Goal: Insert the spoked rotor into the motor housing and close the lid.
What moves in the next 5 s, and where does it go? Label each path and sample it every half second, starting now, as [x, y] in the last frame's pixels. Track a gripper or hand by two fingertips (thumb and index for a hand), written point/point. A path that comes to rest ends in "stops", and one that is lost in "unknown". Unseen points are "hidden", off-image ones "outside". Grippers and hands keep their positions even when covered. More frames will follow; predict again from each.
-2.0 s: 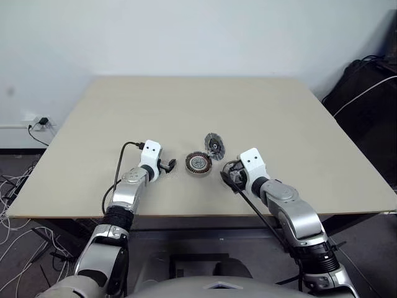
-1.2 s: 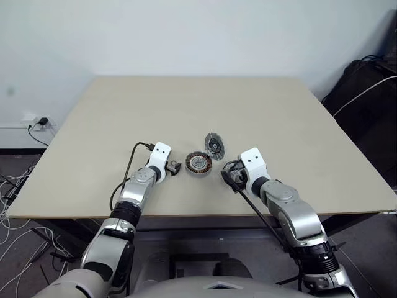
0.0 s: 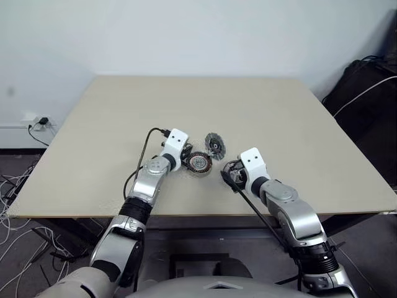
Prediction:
left gripper: [188, 145]/[192, 147] [195, 155]/[200, 158] [196, 154]/[201, 156] [196, 152]/[201, 153] [169, 163]/[178, 164] [159, 169]/[172, 171] [157, 169]/[170, 170] stops
right gripper: [221, 171]/[236, 163] [223, 173]/[238, 164] [223, 173]/[238, 164] [223, 173]/[238, 164] [206, 166]/[214, 158] [192, 160]/[197, 151] [189, 156]/[194, 149] [187, 156]/[192, 148] [185, 161]/[190, 153] stops

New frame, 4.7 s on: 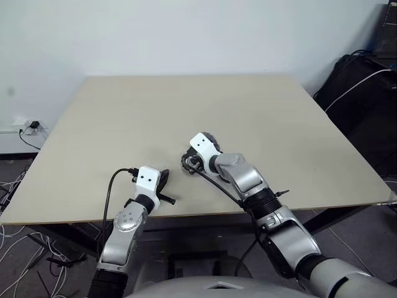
spoked rotor: [231, 171] [231, 171] [231, 171] [231, 171] [232, 171] [233, 171] [233, 171] [233, 171] [232, 169] [234, 172] [223, 180]
right gripper: [185, 162]/[190, 153] [186, 162]/[192, 153] [187, 163]/[192, 153] [185, 164]/[190, 153] [190, 161]/[196, 154] [221, 160]/[228, 158] [239, 161]/[244, 160] [240, 163]/[242, 163] [235, 164]/[238, 169] [237, 171]/[240, 177] [228, 179]/[231, 185]

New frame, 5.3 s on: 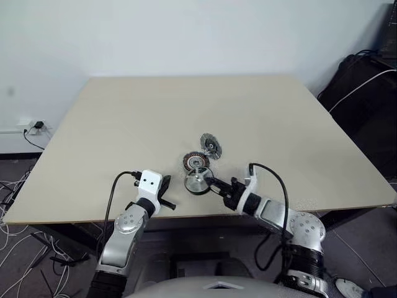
spoked rotor: [199, 181] [190, 165] [193, 158] [194, 158] [195, 160] stops
right gripper: [205, 179]/[208, 186] [195, 162]/[199, 170] [197, 155]/[200, 163] [198, 156]/[201, 163] [200, 156]/[202, 163] [200, 160]/[203, 164] [200, 163]/[203, 165] [194, 161]/[198, 161] [193, 159]/[198, 156] [194, 166]/[199, 155] [198, 172]/[200, 154]

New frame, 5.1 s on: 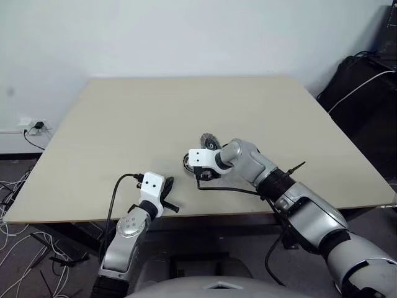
spoked rotor: [195, 162] [203, 162] [211, 162] [217, 164] [215, 171] [207, 173] [207, 173] [207, 173] [204, 170] stops
round motor housing with copper coils: [195, 164] [202, 164] [210, 165] [216, 167] [214, 173] [207, 174] [207, 174] [207, 174] [204, 172] stops
round grey motor lid: [211, 146] [220, 150] [232, 154] [241, 159] [239, 165] [228, 162] [227, 162] [226, 163] [210, 148] stops
right gripper: [198, 173]/[200, 153] [204, 174]/[206, 153] [210, 175]/[212, 153] [214, 178]/[217, 155] [212, 184]/[215, 162] [200, 181]/[204, 161] [184, 160]/[194, 145] [197, 125]/[213, 119] [196, 128]/[212, 120] [201, 152]/[213, 140] [206, 177]/[213, 160]
human hand: outside outside outside outside outside outside outside [233, 177]/[231, 166] [220, 163]/[215, 151] outside outside

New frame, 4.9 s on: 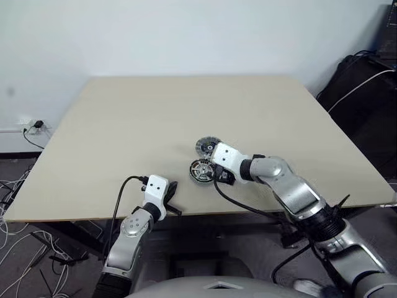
round grey motor lid: [210, 148] [212, 148] [211, 148] [218, 150] [227, 156] [231, 163] [230, 165] [225, 169] [221, 173] [218, 169] [216, 168]
right gripper: [206, 176]/[214, 160] [208, 181]/[210, 161] [205, 182]/[207, 160] [206, 182]/[208, 159] [205, 182]/[209, 160] [199, 181]/[205, 163] [194, 179]/[202, 163] [187, 175]/[196, 162] [176, 161]/[190, 152] [167, 134]/[187, 128] [214, 153]/[225, 146]

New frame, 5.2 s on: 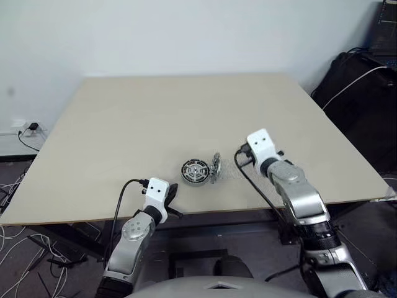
round grey motor lid: [215, 168] [213, 166] [206, 165] [198, 167] [196, 169] stops
right gripper: [239, 166]/[244, 158] [215, 169]/[217, 167] [201, 170]/[204, 168] [187, 173]/[190, 171] [181, 168]/[183, 166] [182, 164]/[185, 162] [188, 172]/[191, 170] stops

